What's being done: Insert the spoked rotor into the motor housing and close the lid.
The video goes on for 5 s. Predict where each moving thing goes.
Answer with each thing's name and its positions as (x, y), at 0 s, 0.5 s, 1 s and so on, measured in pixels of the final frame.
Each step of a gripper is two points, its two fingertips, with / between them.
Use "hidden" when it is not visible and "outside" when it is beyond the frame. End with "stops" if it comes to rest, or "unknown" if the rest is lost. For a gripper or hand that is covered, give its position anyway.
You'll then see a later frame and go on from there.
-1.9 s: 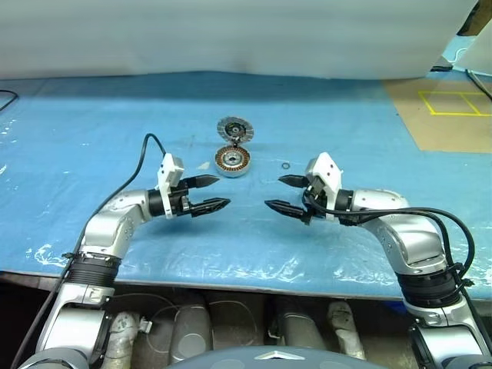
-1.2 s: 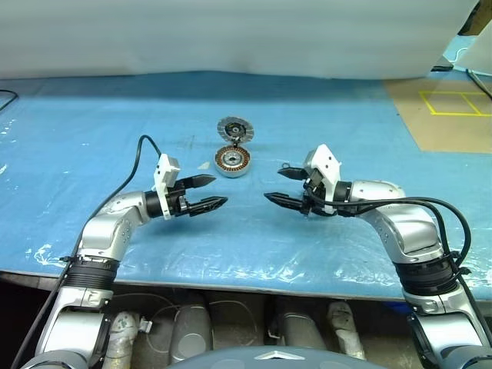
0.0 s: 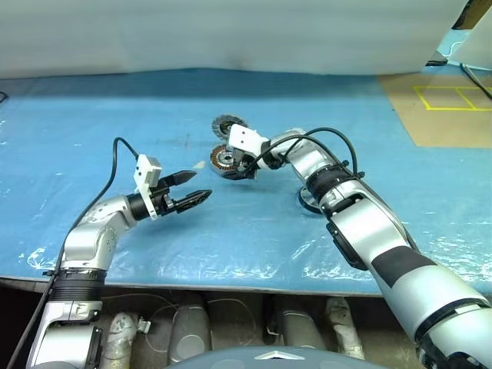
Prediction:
motor housing with copper coils: (228, 160) (227, 160) (228, 160) (234, 166) (236, 193) (230, 208) (232, 210) stops
round gray motor lid: (230, 128) (229, 128) (231, 128) (233, 135) (238, 159) (227, 173) stops
left gripper: (196, 172)/(212, 191) (194, 173)/(211, 191) (199, 174)/(215, 192) (199, 174)/(216, 192) (198, 168)/(214, 185) (203, 166)/(217, 184) (206, 169)/(219, 186) (205, 181)/(218, 200) (206, 183)/(218, 203) stops
right gripper: (230, 158)/(221, 175) (228, 159)/(224, 177) (228, 160)/(223, 173) (233, 166)/(230, 178) (234, 191)/(236, 209) (228, 204)/(233, 237) (243, 195)/(246, 230) (278, 154)/(266, 178) (290, 153)/(274, 171) (289, 157)/(273, 172) (281, 162)/(276, 167)

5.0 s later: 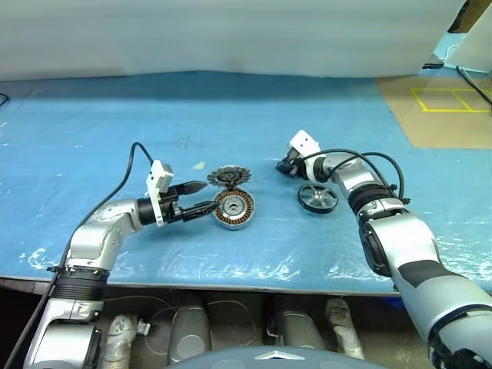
small dark ring washer: (280, 164) (279, 165) (281, 181) (263, 190) (245, 199) (231, 206) stops
left gripper: (208, 184)/(221, 204) (210, 184)/(222, 204) (211, 204)/(221, 227) (211, 203)/(221, 229) stops
right gripper: (281, 162)/(276, 167) (280, 163)/(275, 167) (281, 178)/(279, 182) (263, 187)/(261, 191) (245, 195)/(243, 200) (231, 201)/(229, 207) stops

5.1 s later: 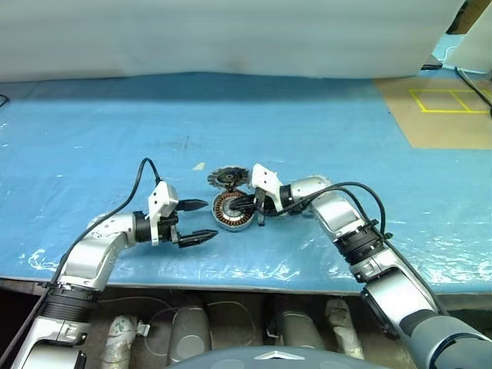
spoked rotor: (317, 199) (323, 201) (322, 201) (322, 201) (324, 202) (311, 202) (288, 204) (263, 206) (254, 203) (244, 200) (241, 200)
left gripper: (208, 203)/(218, 231) (216, 201)/(226, 228) (223, 196)/(233, 223) (222, 196)/(232, 223) (223, 197)/(233, 224) (223, 197)/(233, 224) (221, 197)/(231, 224) (220, 194)/(229, 222) (219, 198)/(228, 226) (218, 203)/(227, 231) (218, 204)/(227, 232)
right gripper: (230, 204)/(229, 207) (270, 186)/(270, 191) (312, 171)/(308, 186) (320, 176)/(319, 200) (322, 182)/(322, 206) (311, 189)/(311, 208) (290, 193)/(289, 209) (267, 198)/(265, 211) (257, 196)/(255, 208) (246, 194)/(245, 204) (244, 193)/(242, 203)

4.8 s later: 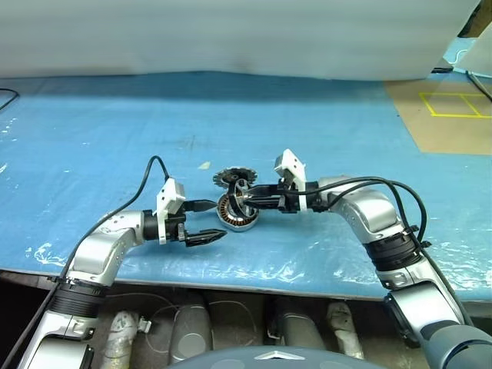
spoked rotor: (242, 198) (240, 201) (242, 199) (240, 197) (239, 201) (238, 204) (238, 205) (237, 207) (234, 207) (236, 207) (239, 207)
left gripper: (218, 204)/(227, 232) (218, 204)/(228, 232) (218, 205)/(227, 233) (218, 204)/(228, 233) (219, 204)/(229, 233) (219, 204)/(229, 233) (218, 206)/(228, 234) (197, 205)/(207, 232) (203, 198)/(213, 225) (196, 184)/(207, 206) (207, 156)/(219, 175)
right gripper: (244, 191)/(243, 202) (243, 194)/(241, 205) (244, 192)/(244, 204) (249, 183)/(244, 214) (245, 182)/(241, 210) (241, 186)/(238, 207) (237, 194)/(234, 204) (232, 198)/(230, 204) (233, 198)/(231, 206) (247, 196)/(246, 203) (259, 194)/(258, 199)

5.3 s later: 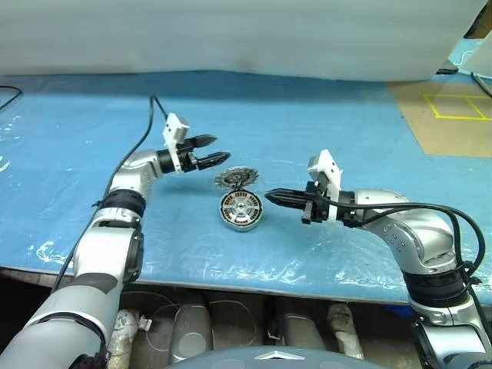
round gray motor lid: (237, 178) (242, 188) (249, 201) (247, 207) (243, 208) (240, 208) stops
left gripper: (217, 138)/(231, 155) (243, 160)/(250, 183) (264, 184)/(265, 212) (266, 194)/(265, 225) (248, 191)/(249, 222) (222, 187)/(228, 219) (217, 189)/(225, 220) (220, 186)/(227, 208) (219, 202)/(219, 205) (213, 203)/(213, 206) (210, 204)/(210, 207)
right gripper: (265, 193)/(264, 196) (273, 193)/(272, 196) (283, 192)/(282, 195) (282, 191)/(281, 194) (277, 187)/(276, 190) (268, 183)/(267, 186) (262, 184)/(261, 187) (261, 185)/(260, 189) (255, 194)/(254, 202) (248, 183)/(241, 215) (240, 187)/(235, 219)

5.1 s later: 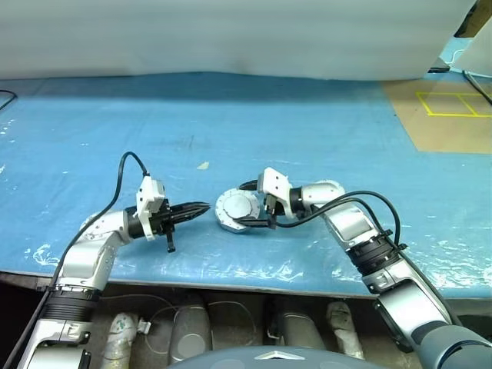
motor housing with copper coils: (237, 213) (235, 210) (234, 209) (235, 206) (236, 203) (236, 200) (234, 200) (230, 197) (237, 186) (237, 183) (235, 183)
round gray motor lid: (238, 208) (235, 205) (234, 204) (235, 202) (236, 198) (236, 195) (234, 196) (230, 193) (237, 182) stops
left gripper: (210, 204)/(210, 207) (209, 203)/(209, 206) (208, 202)/(209, 205) (216, 200)/(217, 203) (221, 198)/(222, 201) (214, 192)/(214, 195) (202, 193)/(203, 196) (201, 198)/(202, 201) (201, 201)/(201, 204) (203, 200)/(203, 203) (205, 197)/(206, 200)
right gripper: (238, 188)/(234, 220) (234, 189)/(229, 216) (232, 189)/(227, 214) (233, 187)/(227, 211) (235, 183)/(228, 206) (237, 181)/(228, 202) (235, 181)/(225, 202) (231, 179)/(220, 199) (242, 170)/(226, 185) stops

